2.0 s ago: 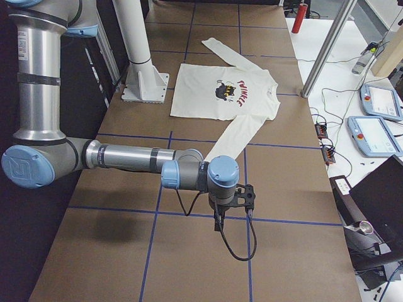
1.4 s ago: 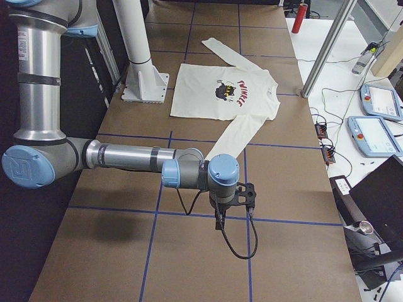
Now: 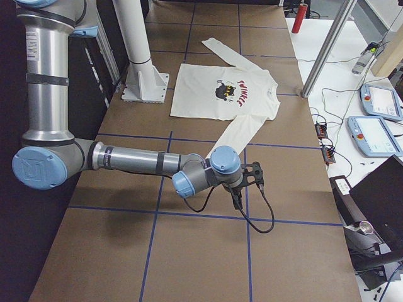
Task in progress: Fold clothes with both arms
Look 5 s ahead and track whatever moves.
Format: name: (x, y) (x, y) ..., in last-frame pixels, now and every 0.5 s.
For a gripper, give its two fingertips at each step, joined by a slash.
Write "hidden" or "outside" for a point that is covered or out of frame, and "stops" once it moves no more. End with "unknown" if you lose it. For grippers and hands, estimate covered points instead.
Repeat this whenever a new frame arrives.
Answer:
robot's right gripper: (236, 183)/(239, 204) (224, 174)/(224, 191) (214, 176)/(214, 187) (213, 176)/(213, 186) (214, 176)/(214, 185) (214, 177)/(214, 186) (214, 179)/(214, 185) (215, 180)/(215, 180) (218, 165)/(218, 165) (230, 120)/(230, 120) (246, 71)/(246, 71)

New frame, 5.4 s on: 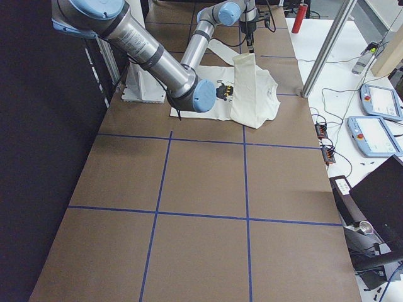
robot's left gripper: outside outside outside outside outside outside (237, 10)/(228, 14) (224, 22)/(215, 27) (215, 34)/(206, 39) (212, 38)/(203, 43) (210, 38)/(202, 43)
robot's right gripper: (252, 54)/(252, 54) (248, 51)/(248, 51) (245, 53)/(244, 53) (247, 44)/(244, 51) (259, 41)/(255, 50) (271, 62)/(271, 72) (271, 95)/(275, 108) (260, 129)/(267, 144) (254, 141)/(259, 158) (253, 143)/(258, 160) (253, 143)/(257, 161)

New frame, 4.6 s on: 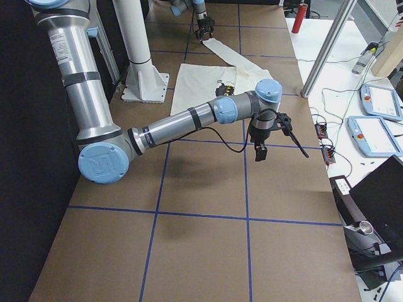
robot's left gripper: (211, 38)/(203, 43) (210, 38)/(201, 43) (208, 39)/(201, 43) (206, 41)/(203, 43) (208, 41)/(208, 42) (228, 36)/(228, 36) (246, 36)/(245, 36) (263, 41)/(262, 42) (262, 62)/(262, 62) (251, 81)/(251, 81) (246, 88)/(246, 89)

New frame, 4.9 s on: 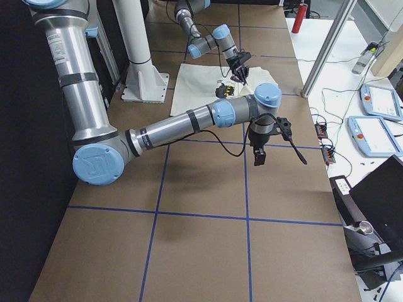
robot's left gripper: (246, 88)/(246, 88) (241, 94)/(241, 94) (240, 95)/(235, 99) (243, 89)/(236, 95) (255, 72)/(248, 79) (268, 50)/(260, 58) (270, 43)/(262, 51) (268, 40)/(260, 48) stops
robot's right gripper: (252, 147)/(257, 165) (252, 147)/(256, 165) (252, 147)/(257, 165) (252, 141)/(257, 158) (253, 122)/(257, 138) (248, 104)/(251, 117) (236, 101)/(239, 109) (233, 101)/(236, 106) (231, 104)/(234, 108) (234, 108)/(234, 108) (236, 112)/(236, 112)

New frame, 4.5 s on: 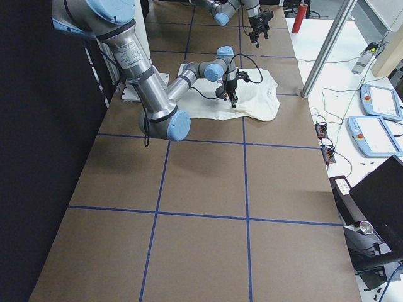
robot's left gripper: (267, 40)/(259, 48) (266, 39)/(258, 47) (266, 40)/(258, 47) (262, 40)/(255, 47) (243, 43)/(238, 49) (223, 50)/(219, 54) (202, 59)/(199, 62) (190, 63)/(188, 66) (186, 64)/(184, 67) (184, 65)/(183, 67) (183, 66)/(183, 66)
robot's right gripper: (234, 108)/(234, 108) (236, 112)/(236, 112) (234, 112)/(235, 115) (237, 100)/(237, 110) (229, 91)/(225, 104) (209, 90)/(203, 103) (197, 91)/(190, 103) stops

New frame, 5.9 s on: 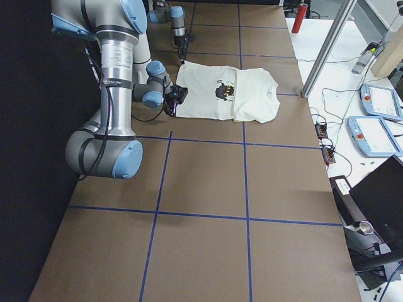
white long-sleeved printed shirt: (225, 93) (225, 93) (225, 93) (225, 93) (225, 93) (219, 89) (213, 86) (220, 86) (227, 89) (229, 92) (231, 94)
robot's left gripper: (184, 64)/(183, 64) (186, 63)/(186, 63) (187, 63)/(187, 63) (187, 63)/(187, 63) (187, 63)/(187, 63) (181, 51)/(181, 51) (175, 36)/(175, 36) (193, 36)/(193, 36) (219, 37)/(219, 37) (237, 46)/(237, 46) (246, 58)/(246, 59)
robot's right gripper: (183, 102)/(176, 115) (175, 109)/(169, 118) (175, 111)/(170, 119) (174, 113)/(172, 116) (174, 115)/(173, 115) (170, 97)/(170, 97) (168, 81)/(168, 81) (185, 74)/(185, 74) (215, 79)/(214, 79) (231, 90)/(230, 90) (242, 101)/(242, 102)

